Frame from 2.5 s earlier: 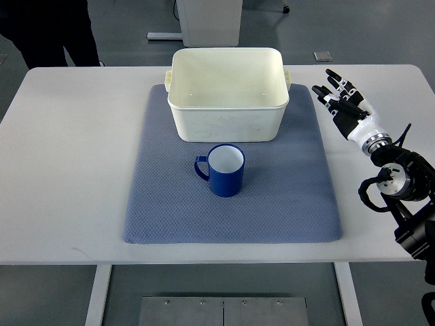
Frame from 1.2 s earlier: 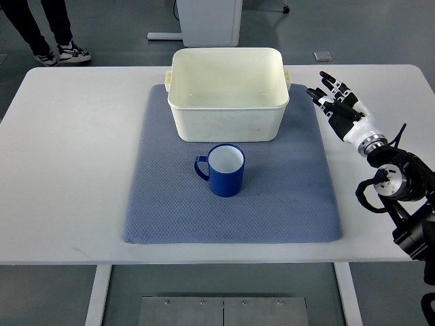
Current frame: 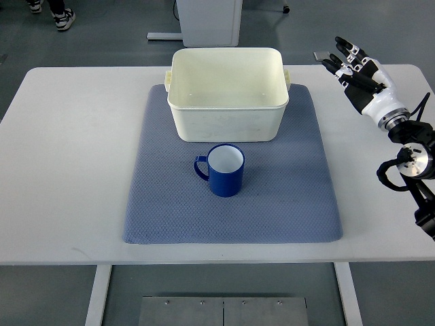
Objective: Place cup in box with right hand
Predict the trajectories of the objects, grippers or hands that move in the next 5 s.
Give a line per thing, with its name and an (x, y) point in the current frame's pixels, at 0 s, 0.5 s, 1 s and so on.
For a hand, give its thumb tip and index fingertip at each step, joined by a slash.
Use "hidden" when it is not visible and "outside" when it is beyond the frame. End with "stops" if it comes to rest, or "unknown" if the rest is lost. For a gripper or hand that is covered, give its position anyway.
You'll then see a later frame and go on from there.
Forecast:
right robot hand: (322, 62)/(331, 55) (307, 84)/(307, 58) (292, 106)/(282, 60) (274, 125)/(262, 74) (254, 143)/(245, 96) (233, 161)/(228, 118) (225, 162)/(222, 120) (218, 170)/(217, 129) (214, 174)/(214, 133) (209, 177)/(211, 136) (209, 178)/(211, 138)

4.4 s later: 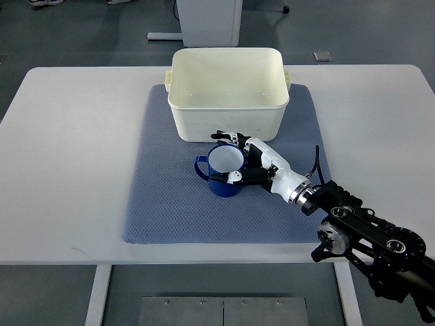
blue mug: (224, 170) (224, 170) (224, 170) (222, 172) (223, 166) (265, 144) (302, 115) (313, 67) (284, 46) (257, 46) (248, 55)
right robot hand: (209, 177)/(211, 136) (209, 177)/(211, 137) (209, 183)/(211, 143) (209, 183)/(211, 148) (210, 170)/(212, 141) (250, 150)/(252, 118) (287, 122)/(288, 87) (296, 74)/(298, 36) (266, 51)/(271, 16) (239, 48)/(246, 17) (230, 55)/(239, 26)

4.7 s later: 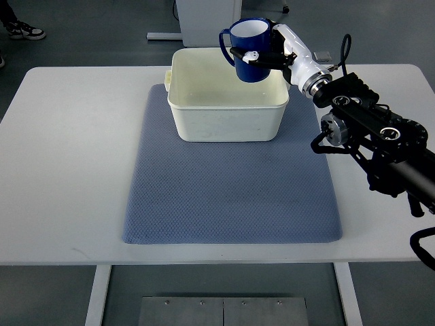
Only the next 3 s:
blue mug: (249, 50) (248, 58) (243, 74) (231, 100) (229, 105) stops
right robot hand: (230, 50)/(239, 20) (230, 57)/(239, 30) (227, 64)/(237, 35) (221, 70)/(232, 34) (250, 56)/(263, 19) (300, 46)/(316, 17) (331, 60)/(345, 55)

